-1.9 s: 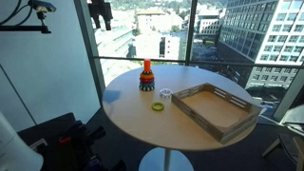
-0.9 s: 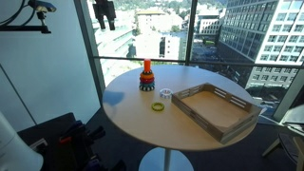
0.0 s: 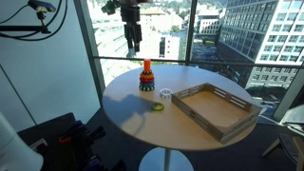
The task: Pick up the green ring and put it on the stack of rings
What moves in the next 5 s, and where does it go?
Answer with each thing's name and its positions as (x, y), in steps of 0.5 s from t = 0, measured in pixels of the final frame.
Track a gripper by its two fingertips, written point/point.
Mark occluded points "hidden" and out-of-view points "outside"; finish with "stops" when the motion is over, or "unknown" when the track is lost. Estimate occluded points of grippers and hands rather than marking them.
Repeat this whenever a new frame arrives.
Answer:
gripper: (137, 52)/(131, 49) (141, 58)/(135, 54) (141, 58)/(135, 54) (142, 67)/(137, 62) (150, 78)/(144, 72) (153, 89)/(148, 81) (152, 90)/(147, 83) (152, 94)/(148, 87) (156, 101)/(153, 94) (159, 107)/(156, 98) (158, 109)/(157, 100)

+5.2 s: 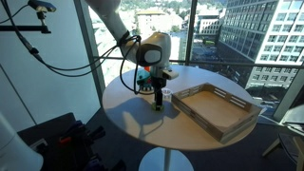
green ring: (158, 107) (158, 107) (158, 106) (157, 96) (155, 78) (154, 66) (151, 60) (149, 56) (149, 57) (149, 59) (148, 60)
gripper: (158, 110)/(156, 101) (157, 112)/(157, 102) (157, 111)/(157, 103) (156, 100)/(156, 93) (154, 83)/(153, 77) (153, 70)/(151, 65) (152, 61)/(149, 56) (149, 59)/(146, 55) (150, 62)/(147, 58) stops

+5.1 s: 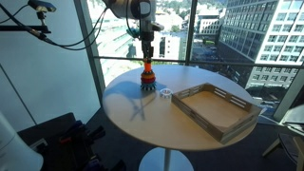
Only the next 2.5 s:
green ring: (148, 60) (149, 71) stops
gripper: (149, 63)/(145, 59) (149, 62)/(145, 58) (146, 62)/(142, 57) (145, 59)/(140, 56) (143, 56)/(137, 54) (139, 51)/(133, 49)

